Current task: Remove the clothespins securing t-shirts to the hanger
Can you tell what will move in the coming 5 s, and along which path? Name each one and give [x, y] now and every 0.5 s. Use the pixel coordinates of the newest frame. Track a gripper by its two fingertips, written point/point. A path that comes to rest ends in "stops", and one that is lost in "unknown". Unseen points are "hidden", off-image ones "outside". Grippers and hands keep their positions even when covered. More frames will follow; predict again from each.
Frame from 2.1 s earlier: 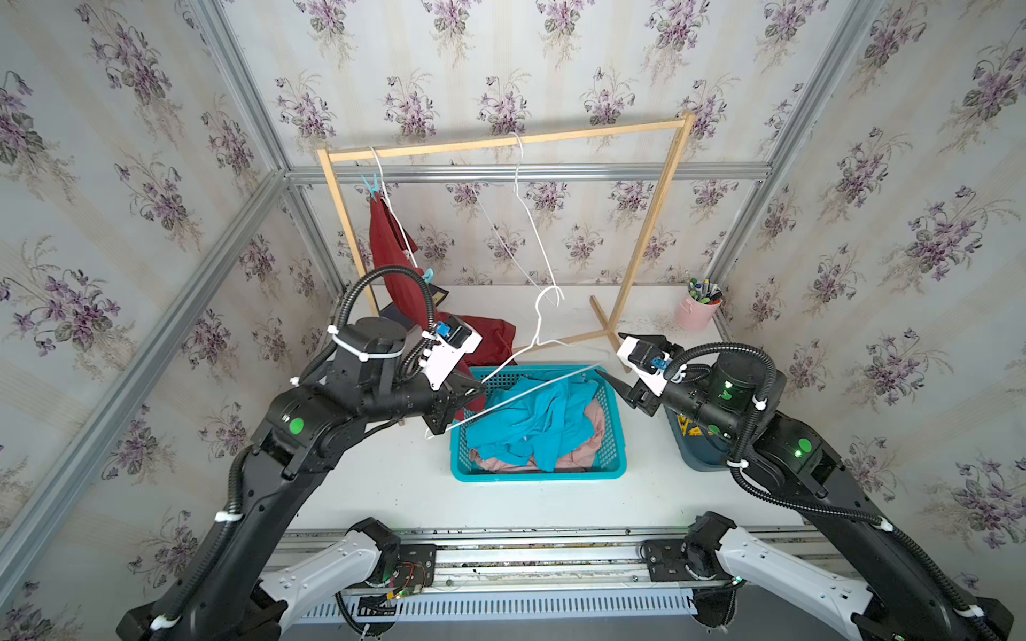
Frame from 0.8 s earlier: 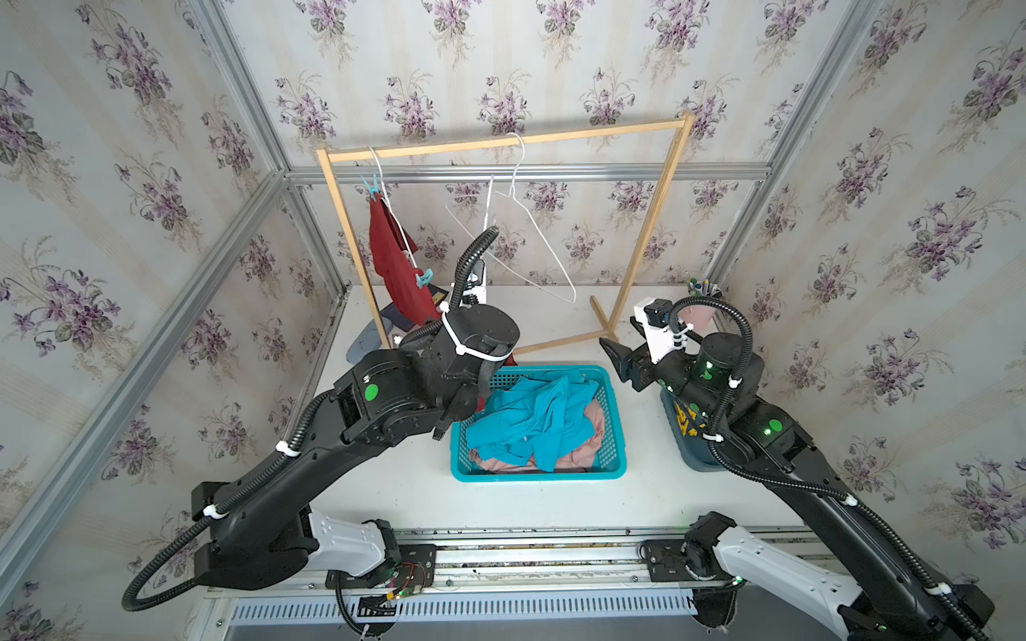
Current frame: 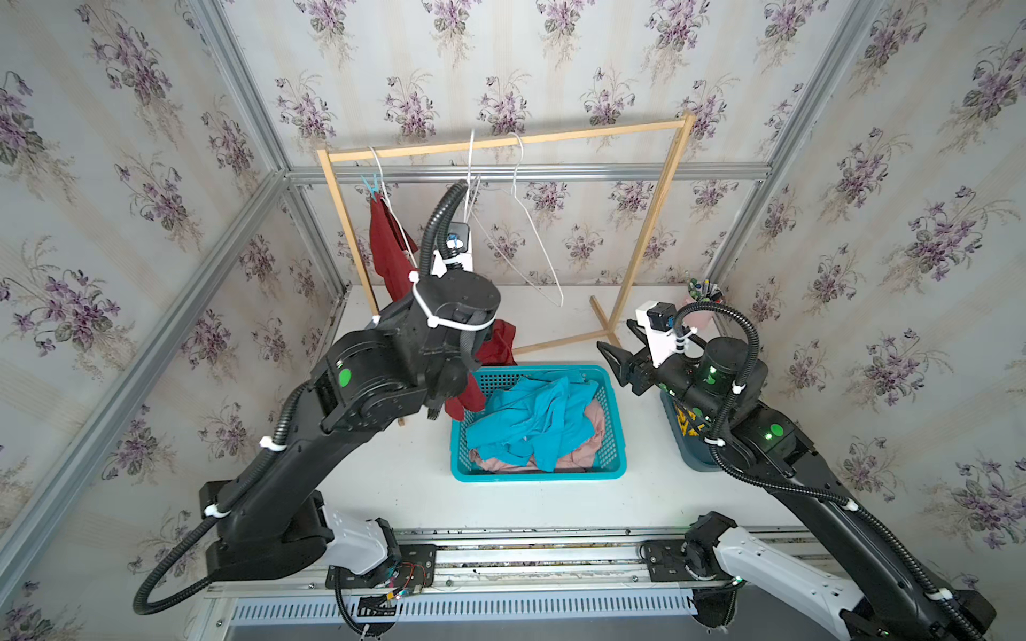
white wire hanger: [467, 218] [491, 216] [507, 226] [520, 232] [525, 232] [540, 226] [532, 230] [539, 235] [522, 231] stops
white wire hanger: [523, 236] [511, 232] [521, 232] [536, 231] [541, 229] [544, 223] [536, 228] [543, 233] [526, 230] stops
light blue clothespin: [372, 189] [372, 189] [376, 188] [376, 188] [374, 189] [373, 189] [372, 189] [376, 189] [384, 181] [395, 170] [405, 170]
light blue clothespin: [425, 277] hidden hidden hidden [426, 269] [425, 277] [425, 277] [426, 277] [411, 280] [398, 284] [389, 305]
robot's left gripper: [463, 275]/[464, 275] [488, 252]/[488, 252] [503, 251]/[503, 251] [528, 246]/[529, 246] [507, 247]/[532, 252] [409, 256]/[445, 258] [379, 271]/[410, 265] [391, 239]/[412, 232] [400, 233]/[402, 233] stops
robot's right gripper: [600, 342]/[627, 323] [598, 346]/[624, 327] [598, 348]/[624, 328] [596, 348]/[622, 329] [592, 339]/[617, 322] [549, 339]/[567, 321] [486, 351]/[504, 331] [487, 355]/[508, 334] [495, 358]/[517, 335] [499, 355]/[522, 332] [506, 350]/[530, 327]

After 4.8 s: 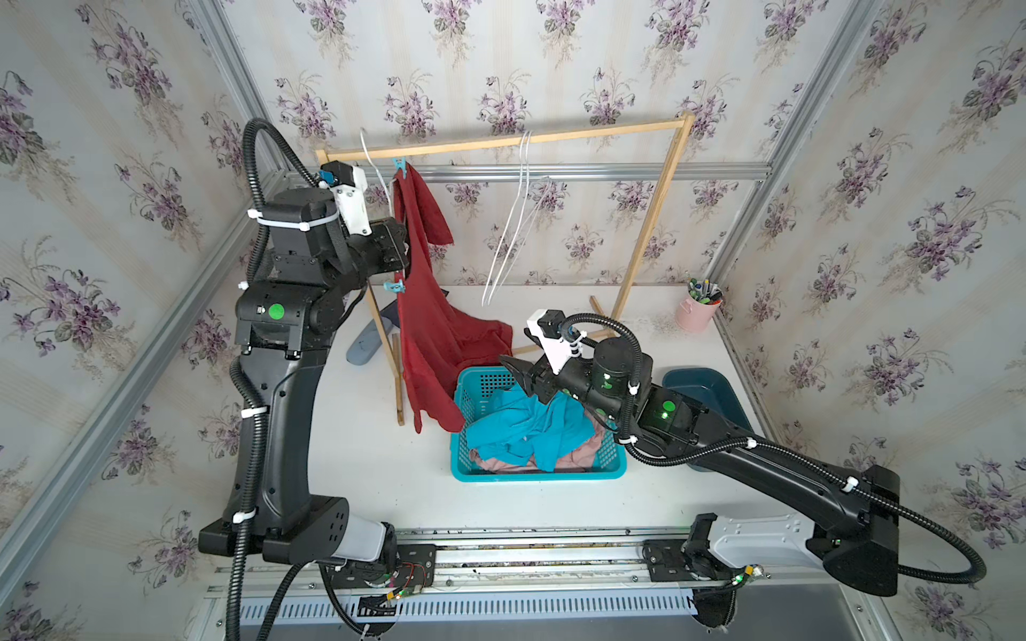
white wire hanger: [511, 228] [519, 231] [516, 231] [522, 233] [519, 234] hidden hidden hidden hidden [537, 235] [537, 236]
white wire hanger: [516, 228] [523, 231] [519, 231] [525, 233] [523, 234] hidden hidden hidden hidden [540, 233] [540, 234]
white wire hanger: [390, 229] [394, 255] [391, 264] [385, 263] [406, 236] [444, 203] [463, 173] [480, 198] [506, 246] [529, 291] [539, 328]
red t-shirt: [439, 319] [433, 333] [428, 328] [427, 317] [454, 291] [495, 280] [524, 264] [527, 291] [526, 331] [531, 365] [538, 387]
light blue clothespin: [401, 163] [410, 178] [426, 169] [434, 148] [486, 100] [568, 81] [621, 45] [625, 94] [618, 182] [619, 261] [627, 314]
light blue clothespin: [394, 287] [383, 325] [361, 353] [340, 373] [356, 361] [364, 334] [354, 301] [369, 306] [401, 316] [429, 330] [444, 352]
robot's left gripper: [402, 225]/[402, 224] [403, 256]/[403, 256] [406, 275]/[407, 275] [385, 280]/[386, 281] [410, 268]/[411, 268] [437, 251]/[438, 251] [434, 214]/[434, 215] [464, 220]/[464, 221] [488, 262]/[488, 262] [514, 299]/[514, 300] [521, 333]/[521, 333]
robot's right gripper: [502, 355]/[525, 332] [512, 344]/[537, 321] [532, 337]/[556, 315] [548, 337]/[572, 312] [569, 339]/[595, 314] [584, 342]/[612, 317] [601, 343]/[630, 318] [598, 349]/[627, 323] [592, 369]/[618, 343] [614, 337]/[647, 316] [616, 323]/[643, 297]

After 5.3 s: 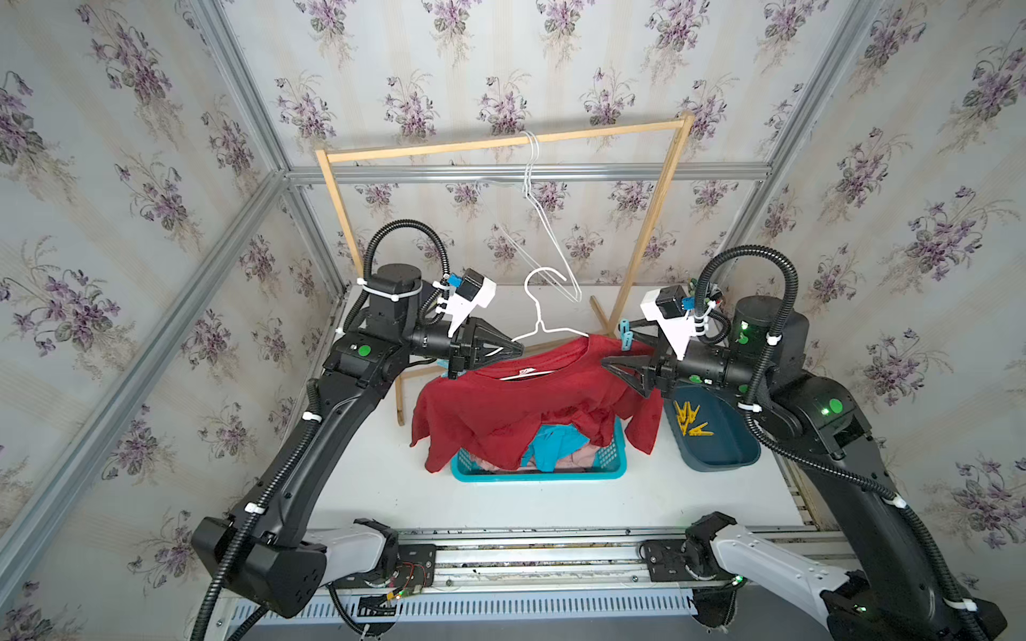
white wire hanger: [537, 346] [531, 363] [526, 363] [523, 362] [523, 362] [523, 362] [523, 361] [520, 359] [521, 367] stops
red t-shirt: [534, 397] [530, 409] [525, 409] [523, 409] stops
light blue clothespin: [625, 335] [615, 356] [610, 356] [608, 354] [607, 357] [606, 364] [606, 364] [610, 347] [656, 335] [684, 364] [706, 401]
light blue clothespin: [444, 364] [441, 382] [438, 384] [436, 383] [436, 383] [436, 383] [435, 383] [433, 383] [435, 389] [434, 394] [431, 398]
robot's left gripper: [523, 350]/[523, 350] [516, 367]/[516, 367] [507, 364]/[507, 364] [505, 365]/[505, 366] [505, 363]/[505, 363] [505, 363]/[505, 363] [505, 361]/[505, 361] [504, 361]/[504, 362] [508, 367]/[508, 367] stops
robot's right gripper: [602, 360]/[618, 329] [601, 378]/[610, 345] [609, 374]/[614, 342] [604, 366]/[608, 334] [606, 362]/[606, 345] [606, 359]/[606, 354] [608, 360]/[608, 354] [613, 341]/[614, 335] [652, 320]/[657, 318] [702, 365]/[707, 367] [704, 381]/[721, 389]

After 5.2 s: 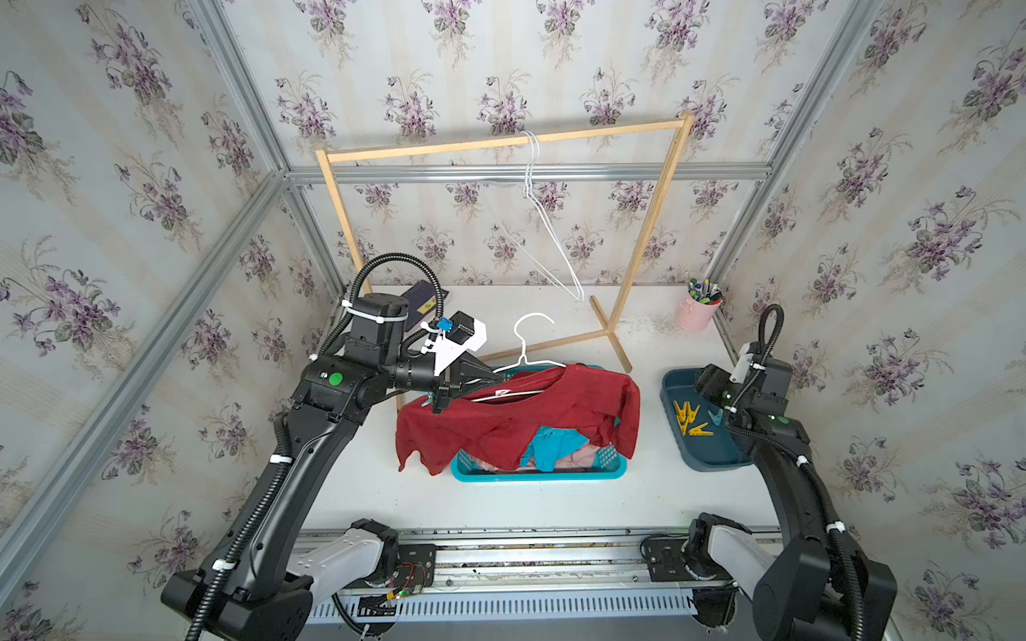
white wire hanger: [515, 372] [521, 372] [536, 366] [541, 364] [542, 365] [548, 365] [553, 365] stops
red t-shirt: [518, 415] [520, 415] [527, 414] [528, 415] [530, 416] [538, 416] [545, 415] stops
light blue clothespin: [430, 399] [437, 394] [453, 381] [462, 374] [463, 372] [466, 366] [468, 361] stops
robot's left gripper: [506, 376]/[506, 376] [508, 375]/[508, 375] [529, 357]/[529, 358] [536, 358]/[536, 358] [532, 367]/[532, 367] [534, 367]/[534, 367] [529, 346]/[532, 368] [476, 330]/[486, 365] [467, 332]/[478, 367] [471, 348]/[476, 365] [474, 352]/[476, 360]
robot's right gripper: [700, 372]/[727, 387] [680, 344]/[700, 351] [553, 365]/[568, 341] [531, 370]/[547, 340] [536, 370]/[546, 349] [549, 368]/[550, 365] [556, 361]/[557, 359] stops

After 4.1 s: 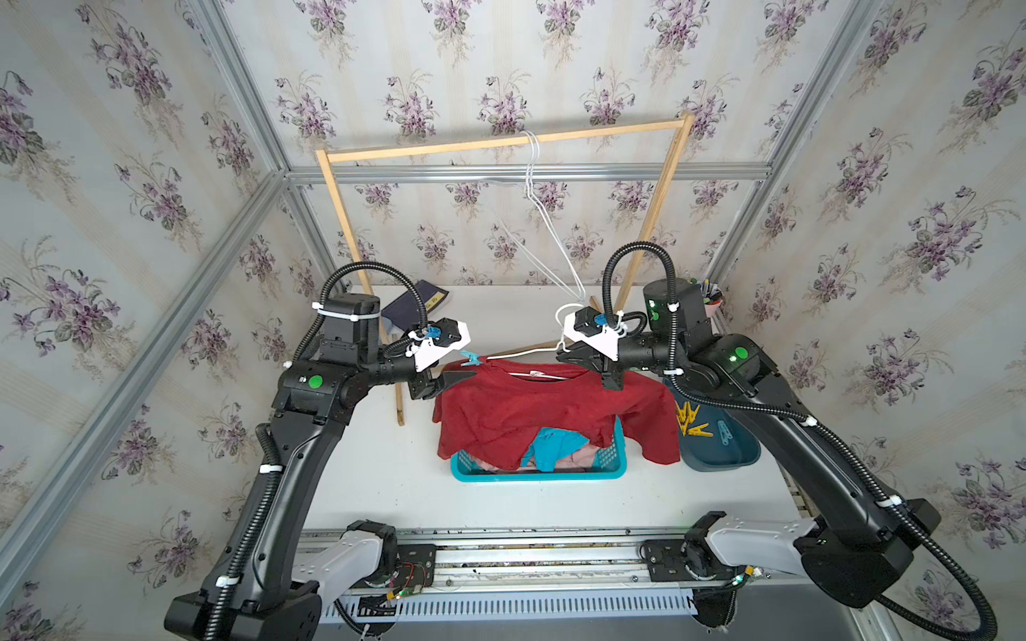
white wire hanger: [556, 362] [556, 362] [556, 362] [583, 343] [594, 336] [569, 351] [541, 374] [539, 397] stops
red t-shirt: [551, 410] [551, 410] [551, 410] [566, 391] [578, 386] [569, 401] [546, 416] [548, 428] stops
light blue clothespin: [471, 359] [472, 360] [473, 361] [471, 351] [469, 346] [469, 353] [471, 362] [480, 368] [524, 382] [554, 379] [558, 378]
robot's left gripper: [467, 337]/[477, 369] [472, 349]/[476, 364] [474, 353]/[476, 360] [471, 341]/[473, 348] [470, 339]/[472, 345] [469, 347]/[471, 353] [470, 357]/[472, 363] [472, 356]/[474, 362] [530, 376]/[531, 382] [556, 363]/[557, 370] [554, 372]/[555, 379]
robot's right gripper: [558, 357]/[559, 355] [559, 356]/[560, 354] [561, 357]/[562, 355] [593, 345]/[594, 343] [627, 329]/[628, 327] [576, 357]/[576, 355] [538, 377]/[538, 376] [540, 395]/[555, 374] [576, 365]/[600, 345] [578, 396]/[593, 360] [551, 388]/[554, 365]

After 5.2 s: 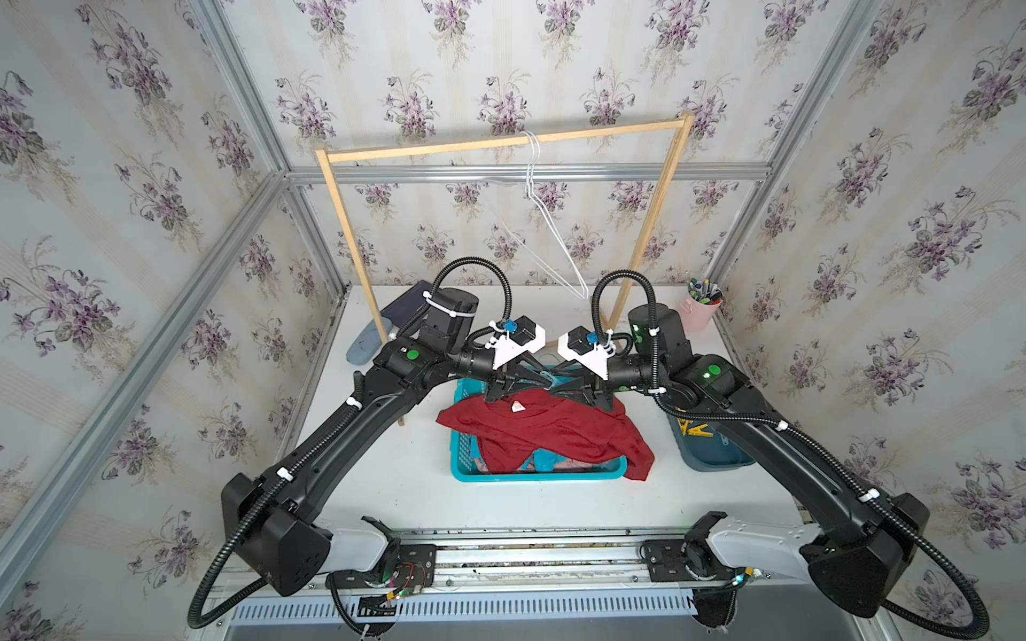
white wire hanger: [539, 397] [539, 397] [539, 397] [539, 397] [539, 397] [538, 397] [535, 396] [532, 389] [528, 371] [524, 353] [519, 348]
light blue clothespin: [559, 378] [604, 379] [648, 380] [693, 381] [704, 410] hidden hidden hidden hidden [710, 429] [710, 429]
robot's left gripper: [553, 371]/[553, 379] [552, 367]/[552, 380] [541, 344]/[547, 394] [515, 345]/[531, 391] [510, 353]/[529, 392] [517, 365]/[530, 373] [539, 371]/[552, 372] [545, 359]/[546, 360] [528, 328]/[529, 328] [529, 310]/[530, 311] [499, 305]/[519, 334]
robot's right gripper: [549, 390]/[551, 373] [548, 386]/[548, 382] [558, 378]/[559, 374] [685, 383]/[689, 384] [691, 398]/[713, 416] [618, 368]/[635, 370] [597, 377]/[614, 376] [595, 368]/[613, 362] [572, 369]/[587, 350] [557, 359]/[560, 355] [562, 356]/[562, 355]

